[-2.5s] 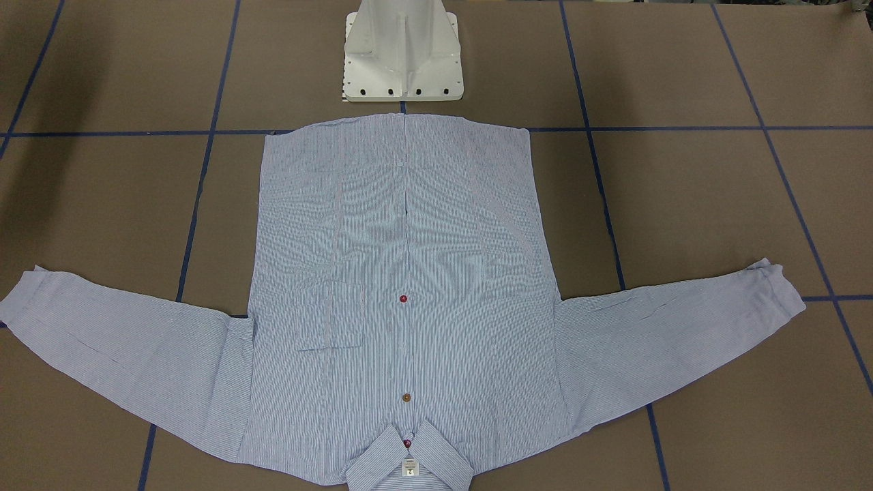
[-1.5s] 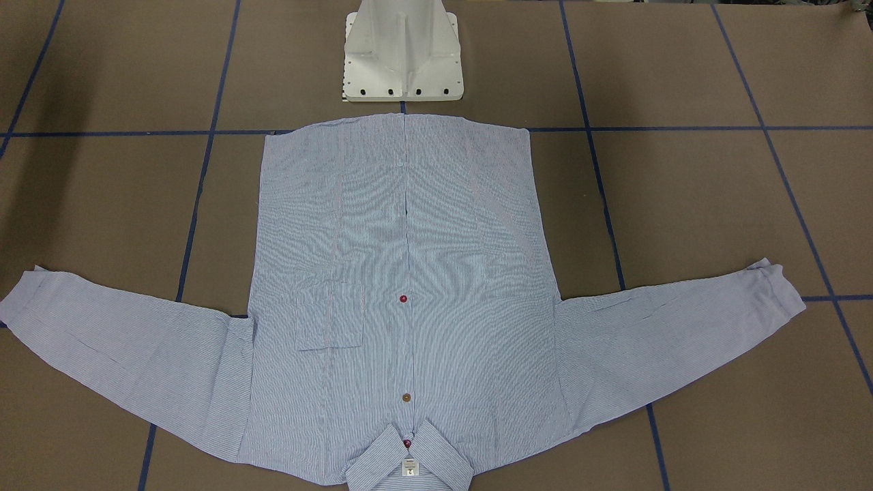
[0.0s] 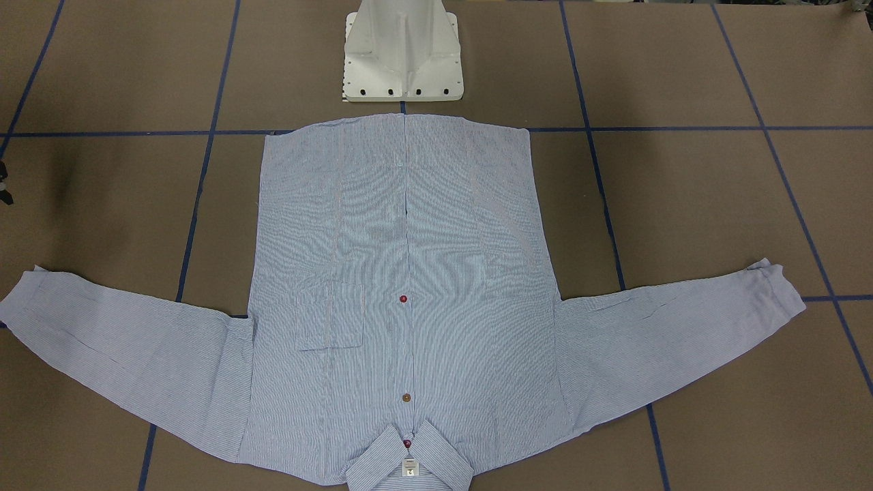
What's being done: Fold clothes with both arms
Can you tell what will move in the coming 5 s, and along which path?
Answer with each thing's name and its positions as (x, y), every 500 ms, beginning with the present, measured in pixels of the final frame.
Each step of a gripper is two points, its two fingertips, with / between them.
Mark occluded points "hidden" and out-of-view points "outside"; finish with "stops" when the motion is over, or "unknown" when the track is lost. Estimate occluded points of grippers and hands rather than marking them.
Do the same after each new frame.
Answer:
light blue striped shirt: (402, 312) (402, 312) (402, 312) (402, 312) (402, 312) (404, 313) (406, 313) (409, 314) (420, 312) (433, 310) (441, 308)
robot's right gripper: (11, 204)/outside (48, 236)/outside (51, 259)/(0, 287) (57, 263)/(9, 291) (57, 265)/(14, 290) (49, 274)/(32, 284) (45, 278)/(43, 280) (92, 284)/(90, 285) (230, 286)/(227, 287) (348, 294)/(346, 295) (438, 300)/(430, 302)

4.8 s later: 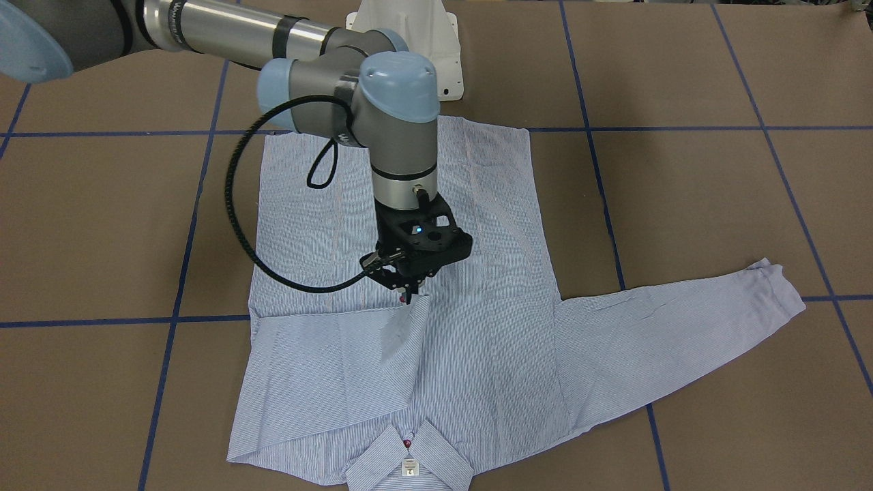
robot's right gripper: (409, 300)/(406, 301) (499, 288)/(467, 293) (497, 302)/(441, 309) (441, 334)/(388, 346) (416, 342)/(372, 353) (418, 343)/(383, 351) (427, 341)/(399, 347) (426, 341)/(398, 346) (418, 344)/(415, 344) (441, 339)/(441, 340) (476, 335)/(475, 335)

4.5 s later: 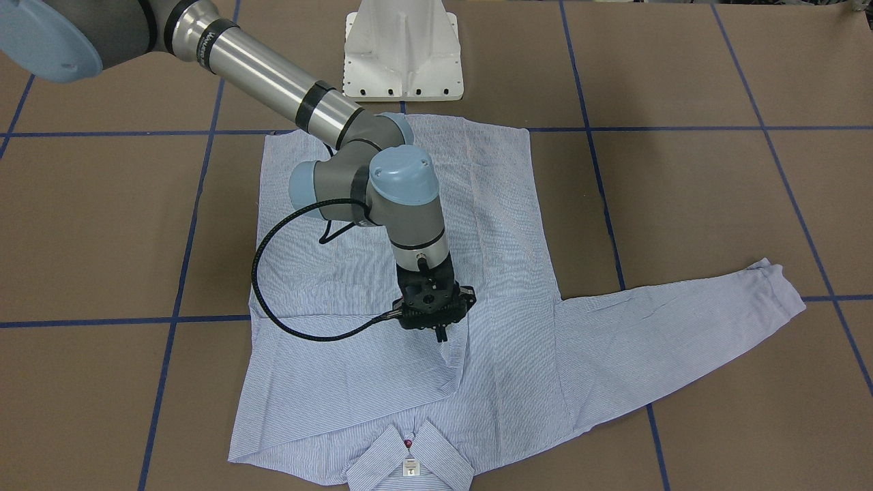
robot's left gripper: outside outside outside outside outside/(868, 184) outside/(870, 233) outside/(857, 248) (863, 264)/(824, 255) (820, 271)/(784, 267) (802, 274)/(765, 270) (790, 274)/(758, 270)
robot's right gripper: (443, 339)/(443, 339) (479, 334)/(478, 335) (533, 324)/(516, 325) (550, 322)/(493, 323) (468, 345)/(401, 346) (288, 333)/(213, 344) (90, 288)/(12, 308) outside outside stops

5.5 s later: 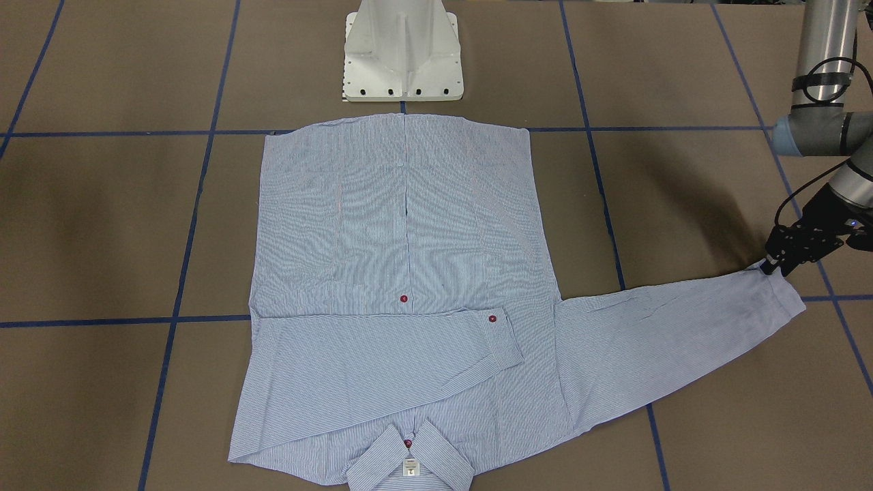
light blue striped shirt: (442, 308) (442, 308) (442, 307) (436, 307) (426, 306) (416, 306) (409, 304) stops
robot's left gripper: (779, 275)/(762, 273) (768, 271)/(768, 271) (747, 264)/(746, 264) (717, 263)/(717, 263) (637, 275)/(636, 275) (538, 264)/(537, 264) (454, 278)/(454, 278) (393, 287)/(393, 287) (345, 289)/(339, 290) (340, 269)/(284, 276) (357, 256)/(299, 260)
robot's right gripper: outside outside outside outside outside outside outside outside outside outside (43, 207)/outside

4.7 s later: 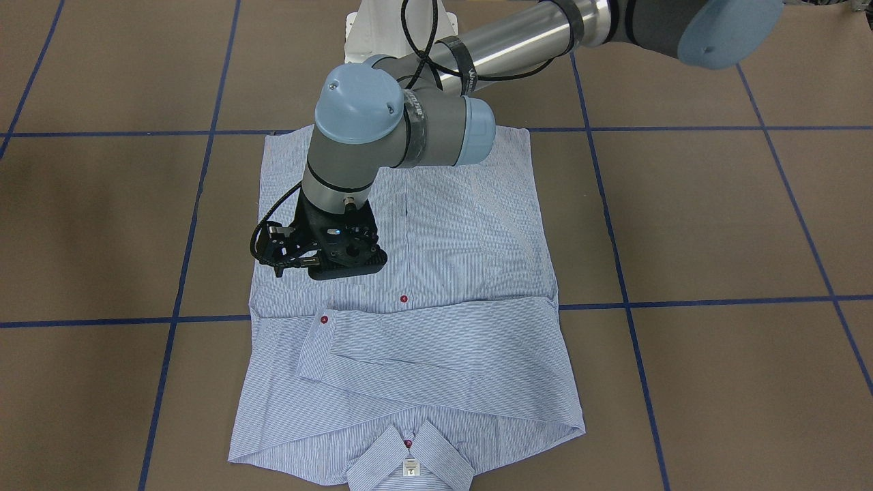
robot's left gripper: (340, 265)/(281, 272) (377, 240)/(320, 242) (466, 166)/(416, 158) (522, 129)/(477, 118) (543, 125)/(502, 119) (540, 128)/(504, 126) (533, 134)/(509, 133) stops
robot's right gripper: outside (102, 192)/(37, 203) (229, 161)/(174, 166) (281, 129)/(232, 132) (267, 123)/(221, 128) stops

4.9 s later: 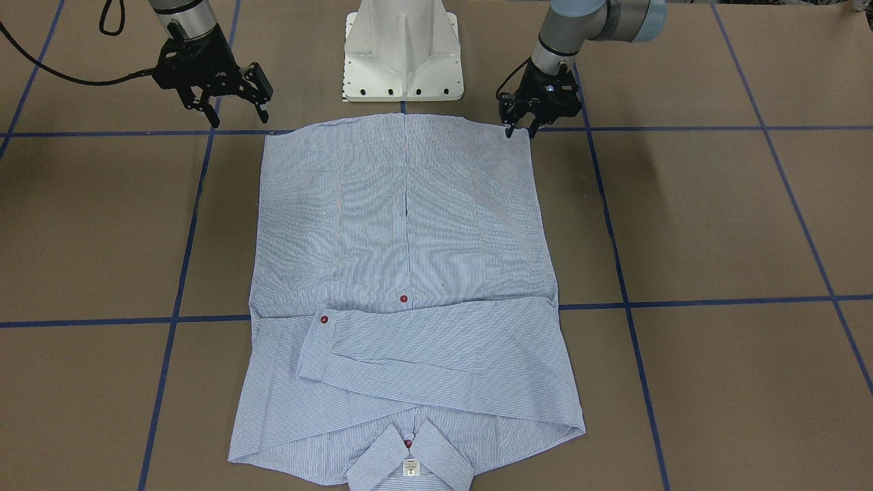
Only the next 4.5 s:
robot's left gripper: (529, 137)/(507, 137) (529, 138)/(508, 137) (527, 138)/(511, 138) (524, 136)/(511, 136) (517, 135)/(516, 135) (514, 132)/(513, 132) (510, 126)/(509, 126) stops
robot's right gripper: (265, 123)/(220, 128) (265, 123)/(220, 127) (265, 123)/(220, 127) (266, 122)/(220, 127) (266, 122)/(221, 127) (267, 127)/(223, 131) (279, 132)/(239, 136) (285, 135)/(252, 137) (280, 139)/(260, 140) (278, 140)/(263, 141)

